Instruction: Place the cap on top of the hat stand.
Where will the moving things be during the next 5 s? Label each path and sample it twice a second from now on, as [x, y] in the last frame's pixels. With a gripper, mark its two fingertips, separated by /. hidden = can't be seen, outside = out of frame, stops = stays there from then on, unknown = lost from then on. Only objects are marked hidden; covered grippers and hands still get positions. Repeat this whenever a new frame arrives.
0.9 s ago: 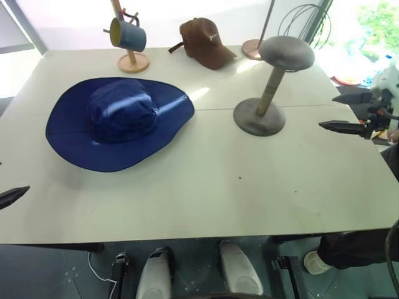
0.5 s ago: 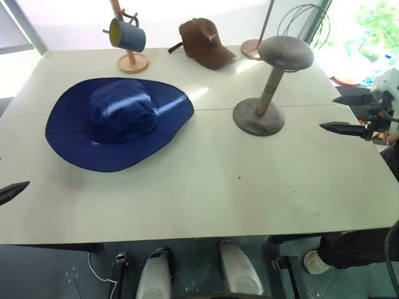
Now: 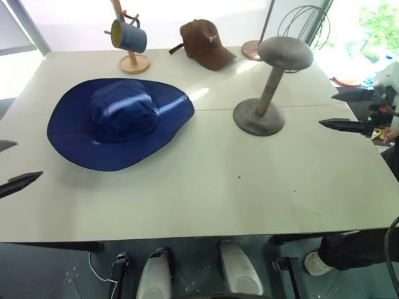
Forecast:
blue wide-brimmed hat: [118, 123] [118, 123] [121, 123] [133, 117] [138, 107] [156, 76] [206, 37] [254, 31] [279, 70] [290, 88] [293, 90]
left gripper: [17, 143]/[43, 172] [94, 151]/[101, 188] [129, 151]/[132, 181] [137, 136]/[138, 156] [145, 135]/[150, 140] [138, 93]/[141, 97] [180, 35]/[181, 39] [220, 26]/[221, 30] [234, 79]/[235, 83] [243, 98]/[243, 114] [203, 85]/[206, 117]
right gripper: [331, 97]/[319, 121] [304, 110]/[302, 142] [300, 114]/[297, 149] [302, 112]/[296, 146] [306, 107]/[299, 140] [320, 100]/[309, 132] [349, 95]/[331, 124] [373, 94]/[349, 120] outside [394, 88]/[388, 117] [395, 89]/[389, 118]

